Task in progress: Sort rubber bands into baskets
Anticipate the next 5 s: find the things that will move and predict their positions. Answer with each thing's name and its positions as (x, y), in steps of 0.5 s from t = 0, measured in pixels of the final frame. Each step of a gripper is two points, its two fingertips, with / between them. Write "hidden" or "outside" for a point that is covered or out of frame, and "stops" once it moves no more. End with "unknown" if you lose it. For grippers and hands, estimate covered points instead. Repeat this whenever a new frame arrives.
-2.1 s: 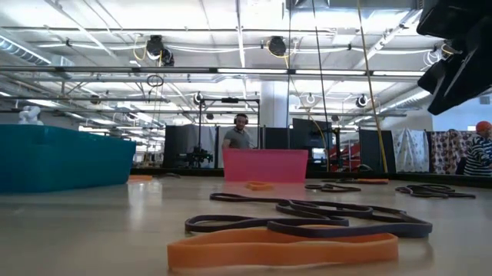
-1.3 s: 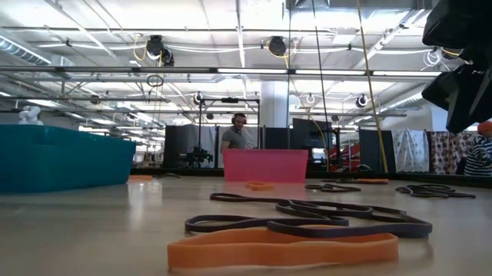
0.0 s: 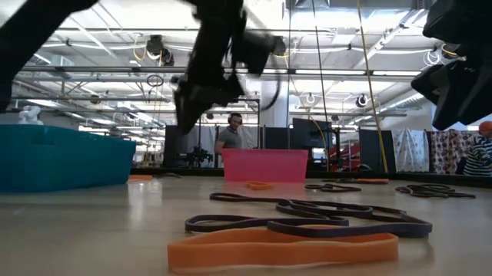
pink plastic basket: (265, 166) (254, 165) (249, 165) stops
orange rubber band: (139, 178) (139, 178) (139, 178) (139, 178) (139, 178) (140, 177) (134, 162) (99, 93) hidden hidden hidden
robot's left gripper: (178, 128)/(181, 132) (137, 159)/(140, 163) (156, 165)/(160, 168) (148, 133)/(154, 136) (137, 166)/(145, 168) (130, 181)/(137, 183) (151, 165)/(151, 165) (146, 88)/(146, 88) outside outside outside
robot's right gripper: (462, 123)/(439, 128) (465, 142)/(442, 142) (468, 150)/(445, 150) (468, 150)/(444, 150) (473, 164)/(451, 163) (479, 170)/(455, 169) (478, 169)/(456, 169) (474, 162)/(453, 164) (472, 156)/(449, 159) stops

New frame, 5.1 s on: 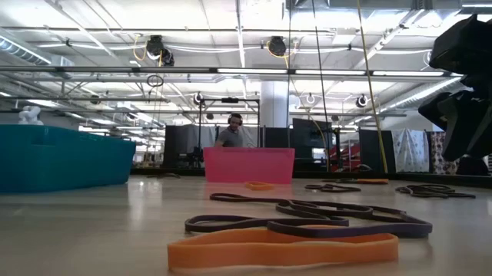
orange rubber band: (282, 248) (282, 248) (282, 248) (282, 248) (282, 248) (282, 248) (267, 209) (241, 128) (206, 2) hidden hidden
dark purple rubber band: (350, 222) (350, 222) (350, 222) (350, 222) (350, 222) (350, 222) (350, 212) (351, 209) (351, 235) stops
robot's left gripper: outside outside (324, 29)/(334, 3) (448, 63)/outside (277, 160)/(285, 151) (238, 246)/(239, 265) (243, 252)/(242, 256) (247, 96)/(247, 96) (107, 0)/outside outside outside
robot's right gripper: (472, 155)/(449, 158) (469, 152)/(447, 155) (487, 153)/(466, 161) outside/(477, 130) outside/(476, 129) outside/(477, 132) outside/(477, 131) outside/(478, 131) stops

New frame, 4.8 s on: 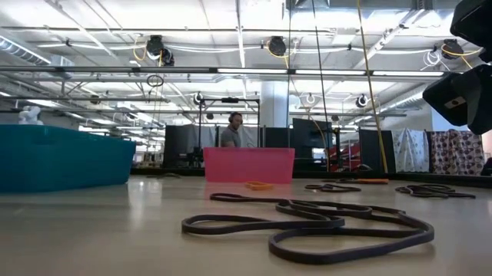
orange rubber band: (259, 186) (259, 186) (259, 186) (259, 186) (259, 186) (259, 186) (259, 186) (249, 153) (133, 116) hidden hidden
robot's left gripper: outside outside (63, 28)/(60, 14) (266, 54)/(269, 52) (273, 175)/(277, 178) (261, 187)/(265, 190) (256, 195)/(256, 195) (260, 148)/(260, 148) (135, 98)/(135, 97) outside outside
robot's right gripper: outside/(477, 131) outside/(478, 131) outside/(479, 131) outside outside outside outside outside outside/(455, 94) (489, 19)/(444, 34) (441, 13)/(408, 25)

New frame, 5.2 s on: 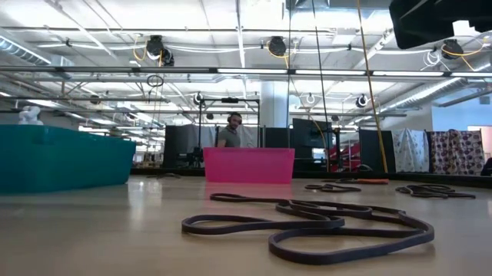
orange rubber band: hidden hidden hidden hidden hidden hidden hidden hidden hidden (397, 128) (383, 130)
robot's left gripper: outside outside outside (192, 71)/(196, 72) (328, 70)/(332, 67) (342, 115)/(346, 113) (350, 118)/(355, 117) (368, 83)/(374, 78) (368, 75)/(374, 65) (363, 89)/(369, 81) (361, 93)/(367, 85)
robot's right gripper: (434, 16)/(403, 28) (435, 26)/(404, 37) (441, 39)/(410, 52) outside outside outside outside outside (442, 126)/(441, 126) (396, 110)/(396, 110) (376, 115)/(376, 115)

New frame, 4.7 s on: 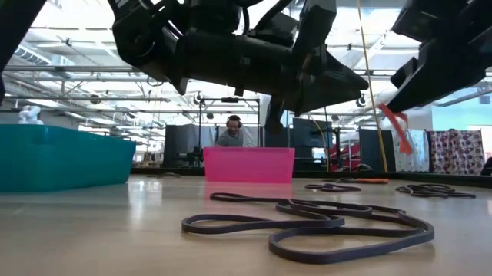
orange rubber band: (397, 128) (377, 127) (371, 123) (371, 122) (349, 127) (255, 118) (146, 102) hidden hidden hidden hidden
robot's left gripper: (362, 92)/(368, 83) (357, 100)/(363, 92) (356, 106)/(363, 99) (355, 113)/(357, 111) (353, 110)/(353, 109) (253, 101)/(253, 101) (115, 95)/(115, 95) (61, 99)/(62, 99) (58, 100)/(65, 102) (155, 86)/(166, 83) (248, 122)/(259, 121)
robot's right gripper: (388, 112)/(388, 112) (371, 113)/(371, 113) (361, 104)/(361, 104) (365, 102)/(365, 102) (381, 112)/(377, 115) (413, 146)/(399, 148) (451, 195)/(426, 188) (459, 202)/(430, 193) (451, 199)/(423, 189) (412, 160)/(390, 154) (358, 132)/(352, 132)

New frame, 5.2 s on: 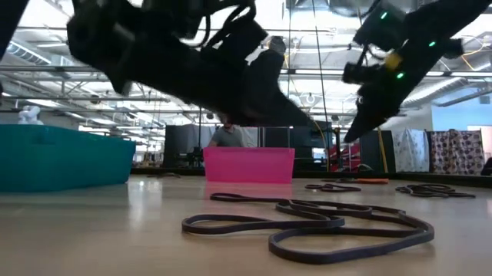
orange rubber band: (373, 181) (373, 181) (373, 181) (373, 181) (373, 181) (373, 181) (373, 181) (368, 168) (369, 144) (390, 99) (397, 89)
robot's left gripper: (296, 122)/(306, 121) (330, 114)/(337, 111) (330, 114)/(337, 112) (330, 114)/(337, 112) (330, 114)/(337, 112) (330, 114)/(338, 110) (329, 115)/(337, 112) (329, 115)/(337, 112) (334, 109)/(341, 108) (364, 66)/(372, 65) (383, 39)/(393, 35)
robot's right gripper: (347, 142)/(349, 141) (357, 170)/(364, 169) (366, 185)/(374, 183) (372, 184)/(372, 184) (370, 160)/(371, 160) (366, 173)/(371, 173) (364, 182)/(372, 182) (365, 169)/(365, 169) (365, 137)/(365, 137) (400, 69)/(400, 69) (408, 52)/(408, 52)

